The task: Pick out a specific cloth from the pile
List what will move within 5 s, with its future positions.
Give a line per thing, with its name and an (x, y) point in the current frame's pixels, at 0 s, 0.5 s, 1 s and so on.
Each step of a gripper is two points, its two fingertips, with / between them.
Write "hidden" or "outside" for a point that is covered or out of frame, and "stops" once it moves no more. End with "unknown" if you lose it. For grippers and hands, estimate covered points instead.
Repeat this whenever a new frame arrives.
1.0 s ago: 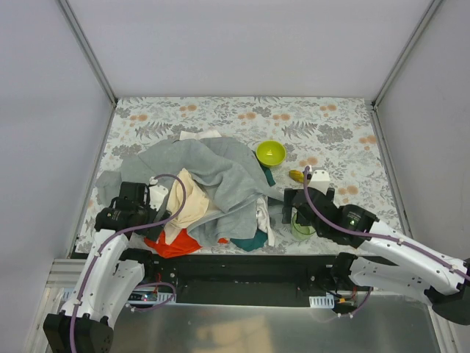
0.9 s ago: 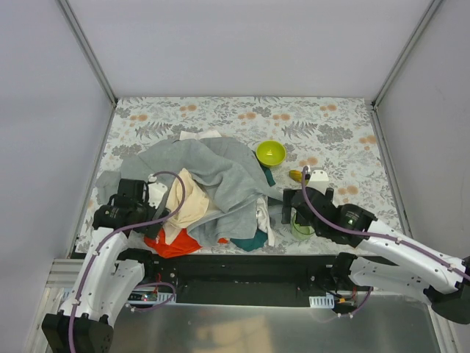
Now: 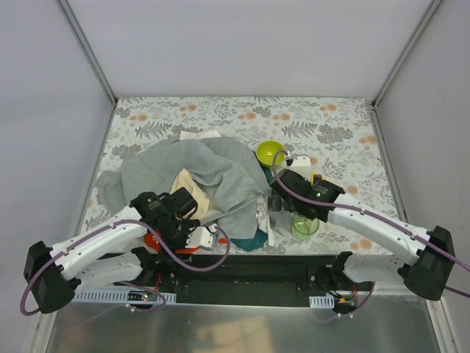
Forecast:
orange cloth: (178, 238) (178, 237) (173, 228) (135, 192) (50, 131) (101, 89) (147, 86) (160, 106) (159, 110) stops
cream cloth: (186, 204) (188, 203) (184, 188) (177, 182) (184, 224) (181, 231) stops
left gripper: (189, 235)/(173, 250) (187, 237)/(177, 248) (179, 215)/(174, 221) (167, 184)/(163, 190) outside (109, 25)/(102, 30) (125, 52)/(119, 56) (161, 75)/(133, 81) (171, 103)/(159, 129) (171, 162)/(161, 192) (166, 173)/(159, 203)
right gripper: (275, 210)/(292, 212) (275, 208)/(291, 209) (277, 204)/(293, 205) (275, 198)/(292, 198) (271, 190)/(289, 191) (269, 189)/(287, 189) (265, 188)/(283, 187) (264, 190)/(281, 188) (267, 195)/(284, 193) (282, 192)/(299, 193) (298, 185)/(315, 189)

